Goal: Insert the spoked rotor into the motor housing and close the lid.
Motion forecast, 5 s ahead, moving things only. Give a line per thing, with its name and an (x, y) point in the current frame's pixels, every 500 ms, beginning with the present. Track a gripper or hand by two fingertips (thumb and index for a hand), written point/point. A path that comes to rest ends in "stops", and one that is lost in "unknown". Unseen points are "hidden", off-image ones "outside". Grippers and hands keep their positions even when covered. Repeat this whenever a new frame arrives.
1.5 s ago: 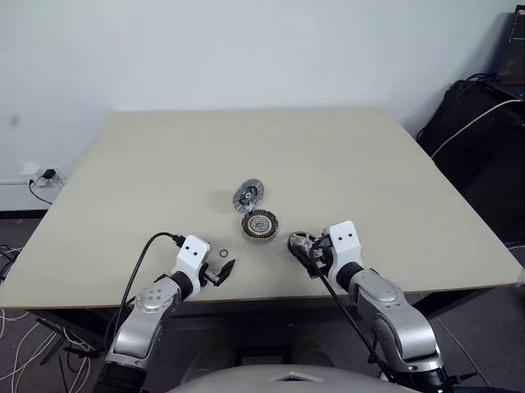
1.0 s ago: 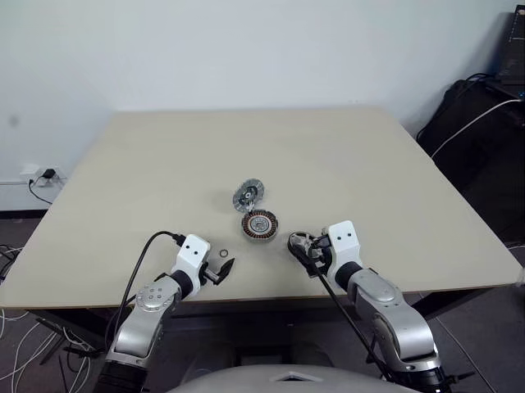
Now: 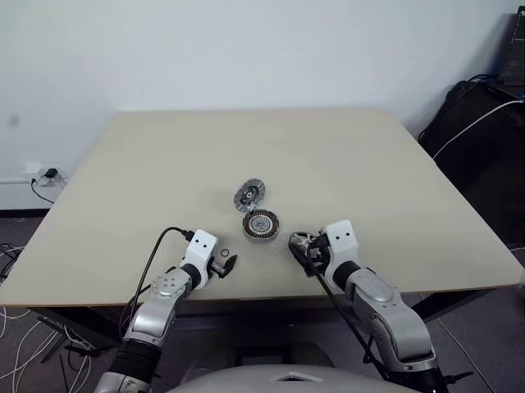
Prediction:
small metal ring: (225, 252) hidden hidden hidden hidden hidden (259, 223) (259, 223) hidden hidden hidden
left gripper: (214, 246)/(237, 255) (227, 232)/(244, 238) (239, 217)/(250, 222) (252, 211)/(259, 215) (255, 214)/(263, 218) (258, 218)/(267, 221) (238, 226)/(242, 227) (221, 246)/(225, 246) stops
right gripper: (290, 248)/(313, 237) (290, 247)/(312, 236) (289, 246)/(312, 236) (289, 246)/(312, 236) (289, 246)/(312, 236) (290, 246)/(312, 236) (286, 240)/(302, 231) (272, 231)/(280, 224) (253, 226)/(259, 220) (250, 223)/(257, 218) (249, 222)/(255, 217)

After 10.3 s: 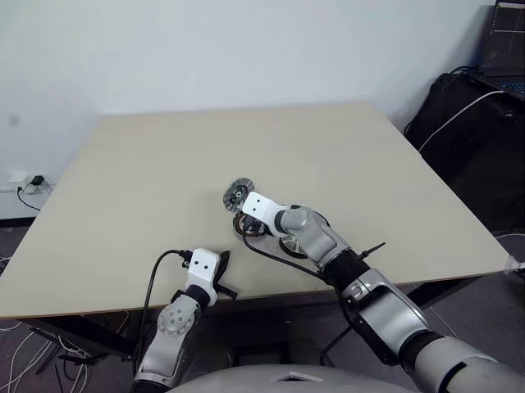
right gripper: (246, 223)/(249, 219) (246, 223)/(249, 219) (244, 225)/(247, 219) (244, 225)/(247, 219) (245, 221)/(249, 216) (247, 218)/(251, 213) (246, 217)/(250, 212) (245, 215)/(249, 211) (246, 215)/(250, 211) (270, 212)/(274, 207) (308, 205)/(312, 201)

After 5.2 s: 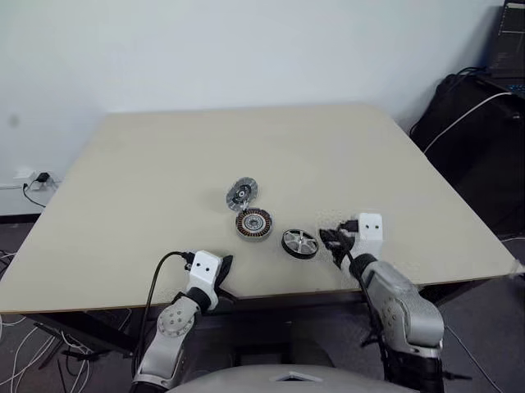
spoked rotor: (300, 244) (301, 244) (299, 243) (297, 244) (296, 244) (293, 237) (276, 217) (257, 214) (251, 218) (249, 219) (252, 222)
left gripper: (229, 255)/(233, 255) (232, 255)/(236, 255) (230, 254)/(234, 255) (228, 244)/(232, 245) stops
right gripper: (319, 233)/(322, 228) (331, 234)/(335, 230) (313, 241)/(316, 236) (307, 245)/(310, 241) (310, 251)/(312, 246) (307, 244)/(309, 239) (291, 224)/(293, 218) (270, 219)/(273, 214) (262, 221)/(264, 215) (258, 219)/(260, 212) (264, 221)/(256, 205)

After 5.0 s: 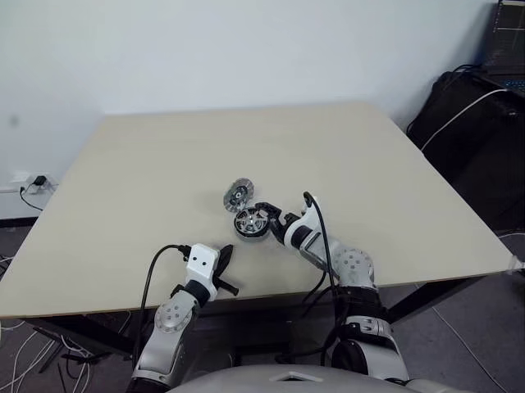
spoked rotor: (252, 222) (252, 223) (252, 223) (252, 223) (252, 223) (252, 223) (253, 223) (253, 223) (253, 223) (257, 225) (276, 234)
motor housing with copper coils: (252, 225) (252, 226) (252, 226) (252, 226) (252, 226) (252, 226) (253, 226) (253, 226) (253, 226) (257, 228) (276, 237)
round gray motor lid: (239, 195) (235, 197) (236, 196) (236, 196) (236, 196) (236, 196) (237, 196) (237, 196) (237, 196) (244, 198) (271, 204)
right gripper: (264, 221)/(256, 205) (271, 198)/(272, 192) (249, 219)/(255, 211) (248, 216)/(253, 208) (246, 213)/(252, 205) (247, 234)/(248, 218) (248, 237)/(249, 214) (249, 237)/(249, 213) (247, 232)/(249, 217) (251, 233)/(253, 219) (267, 238)/(274, 227)

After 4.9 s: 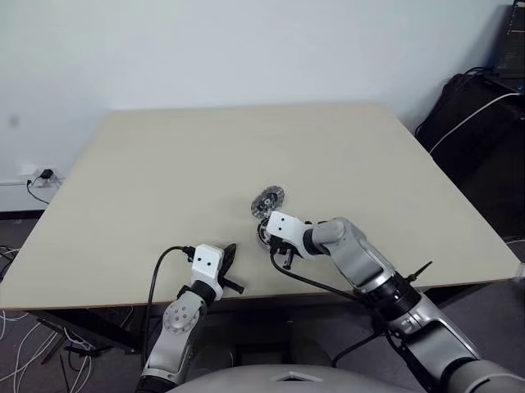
spoked rotor: (275, 232) (282, 244) (280, 244) (281, 245) (283, 245) (283, 245) (282, 245) (272, 248) stops
motor housing with copper coils: (275, 234) (282, 246) (280, 246) (281, 247) (283, 247) (283, 247) (282, 247) (272, 251) stops
round gray motor lid: (267, 202) (285, 210) (283, 210) (285, 212) (288, 213) (289, 213) (284, 212) (252, 231) (249, 230) stops
right gripper: (266, 237)/(272, 225) (272, 245)/(281, 235) (267, 242)/(276, 233) (254, 250)/(266, 229) (280, 258)/(285, 240) (289, 261)/(292, 244) (288, 260)/(290, 243) (284, 260)/(286, 243) (284, 260)/(286, 243) (278, 260)/(280, 244) (275, 261)/(277, 246)
human hand: outside outside outside outside (326, 179)/(316, 203) (311, 184)/(301, 209) (278, 178)/(268, 204) (249, 189)/(239, 214) (291, 173)/(282, 193) outside outside

